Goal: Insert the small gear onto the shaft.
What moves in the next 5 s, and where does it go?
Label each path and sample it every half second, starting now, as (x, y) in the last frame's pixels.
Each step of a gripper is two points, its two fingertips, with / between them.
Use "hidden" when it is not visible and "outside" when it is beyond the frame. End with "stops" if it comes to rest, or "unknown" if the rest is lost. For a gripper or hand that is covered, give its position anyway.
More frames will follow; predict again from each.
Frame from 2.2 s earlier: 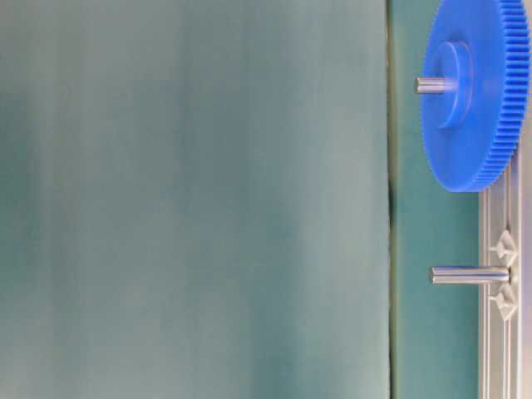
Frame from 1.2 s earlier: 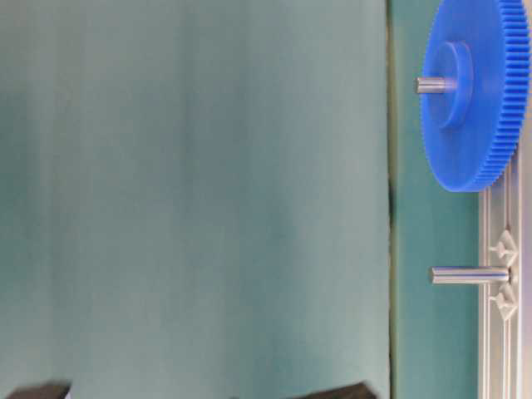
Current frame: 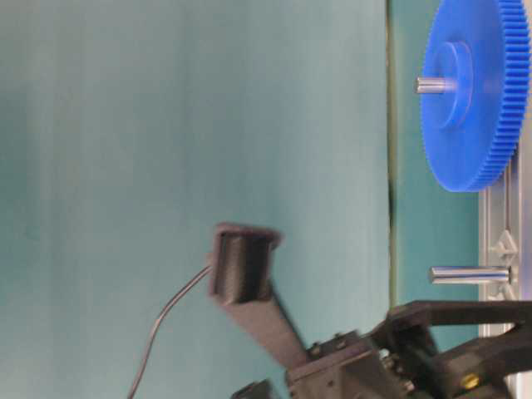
small blue gear: hidden hidden hidden hidden hidden (490, 299) (409, 295) (413, 286) (432, 275) stops
black robot gripper: (530, 311)/(530, 344) (530, 300)/(530, 329) (530, 297)/(530, 322) (530, 299)/(530, 319) (530, 300)/(530, 320) (477, 295)/(486, 311) (383, 284)/(401, 295) (391, 275)/(410, 285) (412, 263)/(431, 271) (412, 265)/(431, 273) (411, 270)/(431, 278)

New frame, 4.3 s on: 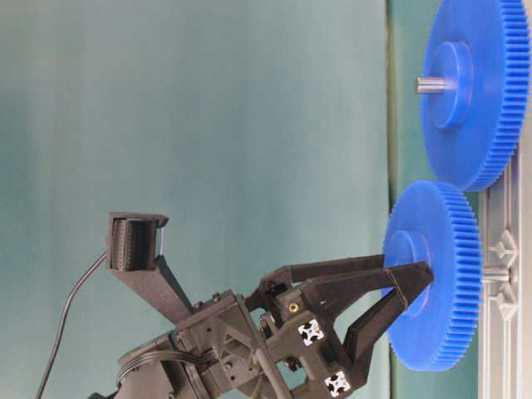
small blue gear: (431, 276) (431, 276) (431, 277) (431, 277) (431, 277) (431, 278) (475, 278) stops
black robot gripper: (412, 263)/(431, 272) (412, 268)/(431, 276) (411, 272)/(430, 281) (411, 276)/(430, 285) (411, 278)/(431, 287) (405, 275)/(425, 280) (380, 265)/(393, 268) (335, 308)/(355, 324) (292, 336)/(301, 358) (253, 397)/(259, 397) outside

